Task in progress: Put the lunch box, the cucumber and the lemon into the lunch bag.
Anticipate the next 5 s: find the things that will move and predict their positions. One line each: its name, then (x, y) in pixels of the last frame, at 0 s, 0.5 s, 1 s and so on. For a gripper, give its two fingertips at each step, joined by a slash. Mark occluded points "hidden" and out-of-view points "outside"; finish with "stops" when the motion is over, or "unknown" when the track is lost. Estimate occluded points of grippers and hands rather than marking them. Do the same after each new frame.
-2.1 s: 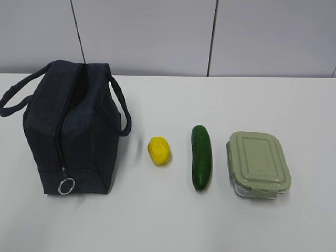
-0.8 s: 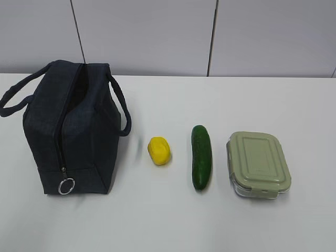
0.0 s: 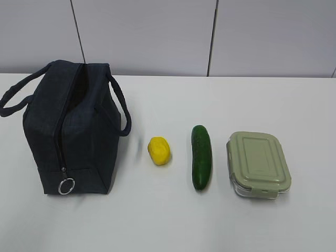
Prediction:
robot's right gripper: outside outside outside outside (322, 209)/outside (262, 193)/(279, 193) (272, 136)/(290, 141) (294, 149)/(318, 153) (299, 136)/(314, 152) (292, 139)/(301, 155) (284, 155)/(292, 170)

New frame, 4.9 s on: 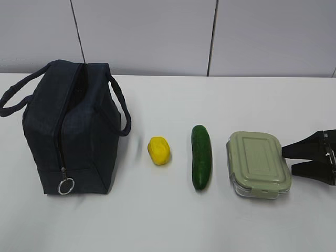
green-lidded lunch box: (259, 164) (259, 164) (259, 164) (258, 164) (253, 165) (250, 167) stops
robot's left gripper: outside outside outside outside outside outside outside outside outside outside/(11, 82) (17, 92)/(35, 91)
robot's right gripper: (285, 153)/(293, 168) (283, 152)/(292, 166) (272, 155)/(281, 167) (268, 158)/(275, 171) (260, 160)/(268, 172) (261, 161)/(266, 169) stops

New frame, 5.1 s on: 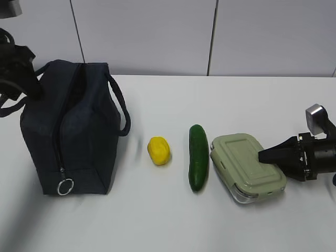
dark navy lunch bag: (71, 128) (69, 128) (64, 129) (60, 127) (57, 127) (56, 128) (59, 128) (68, 130) (77, 129) (86, 111) (91, 107)
green-lidded lunch box: (248, 167) (248, 167) (247, 166) (246, 165) (242, 163) (237, 158) (230, 142) (213, 122) (198, 102) (189, 89) (184, 78)
robot's left gripper: (19, 95)/(37, 95) (24, 102)/(38, 102) (25, 104)/(26, 104) (25, 95)/(25, 95) (25, 97)/(26, 97) (23, 98)/(24, 98) (23, 98)/(23, 98) (30, 99)/(30, 99) (54, 100)/(54, 100) (60, 71)/(60, 71) (67, 70)/(68, 71)
robot's right gripper: (261, 160)/(265, 169) (261, 160)/(265, 169) (260, 160)/(265, 169) (257, 157)/(263, 166) (258, 154)/(264, 164) (246, 156)/(253, 166) (250, 136)/(257, 145) (232, 118)/(239, 127) (210, 91)/(217, 100) (203, 80)/(209, 90) (198, 68)/(204, 80)

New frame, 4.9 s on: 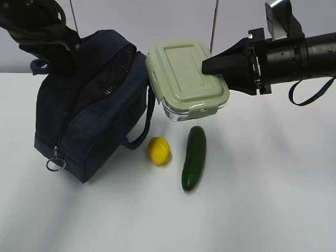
dark navy lunch bag: (90, 107) (94, 108) (93, 104) (93, 103) (95, 104) (99, 108) (103, 111) (107, 114) (112, 118) (111, 123) (106, 124)
green-lidded lunch box: (187, 79) (168, 70) (162, 69) (162, 83) (161, 97) (151, 95) (142, 98) (133, 106) (130, 112) (125, 118) (118, 121)
robot's left gripper: (67, 70)/(67, 70) (71, 71)/(71, 71) (71, 70)/(72, 70) (85, 69)/(86, 69) (93, 68)/(93, 68) (101, 70)/(102, 70) (106, 72)/(107, 72) (111, 73)/(111, 73) (116, 81)/(117, 81) (120, 86)/(120, 86) (116, 85)/(116, 85)
robot's right gripper: (201, 69)/(207, 81) (178, 56)/(185, 69) (178, 55)/(185, 68) (177, 63)/(184, 75) (176, 86)/(183, 96) (170, 80)/(178, 91) (152, 78)/(161, 88) (145, 88)/(154, 98) (139, 92)/(149, 100) (132, 102)/(143, 110) (124, 104)/(136, 111)

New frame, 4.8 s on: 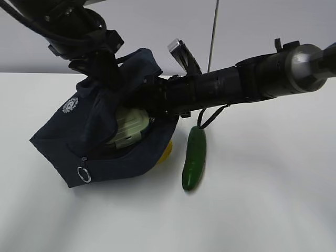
dark navy lunch bag: (107, 123) (106, 124) (108, 130) (108, 130) (105, 129) (99, 127) (94, 124) stops
green-lidded lunch box: (119, 120) (117, 123) (119, 134) (118, 136) (116, 135) (112, 134) (107, 135) stops
green cucumber: (194, 158) (194, 158) (197, 158) (205, 158) (206, 158) (206, 157) (206, 157) (206, 157) (207, 157) (208, 157) (205, 138)
yellow lemon: (161, 150) (164, 151) (175, 155) (180, 157) stops
robot's left gripper: (118, 85)/(118, 85) (117, 85)/(117, 85) (116, 85)/(117, 85) (116, 85)/(116, 85) (105, 82)/(105, 82) (98, 82)/(99, 82) (86, 80)/(86, 80) stops
robot's right gripper: (125, 102)/(136, 109) (123, 105)/(135, 111) (119, 113)/(132, 122) (120, 109)/(133, 119) (157, 96)/(167, 106) (185, 98)/(199, 103) (206, 117)/(225, 118) (202, 134)/(223, 134) (199, 144)/(220, 146) (199, 155)/(218, 156) (202, 152)/(214, 153)

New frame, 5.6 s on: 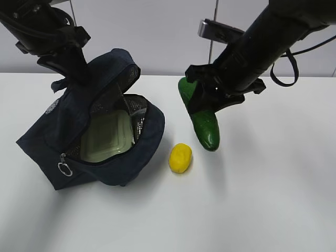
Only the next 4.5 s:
green cucumber: (200, 114) (158, 115) (135, 115) (120, 116) (111, 126) hidden hidden hidden hidden hidden
robot's right gripper: (191, 110)/(204, 112) (149, 107)/(160, 113) (125, 111)/(135, 119) (116, 109)/(124, 118) (111, 97)/(126, 110) (112, 103)/(128, 114) (148, 107)/(166, 110) (176, 129)/(197, 127) (176, 149)/(197, 146) (171, 147)/(192, 148)

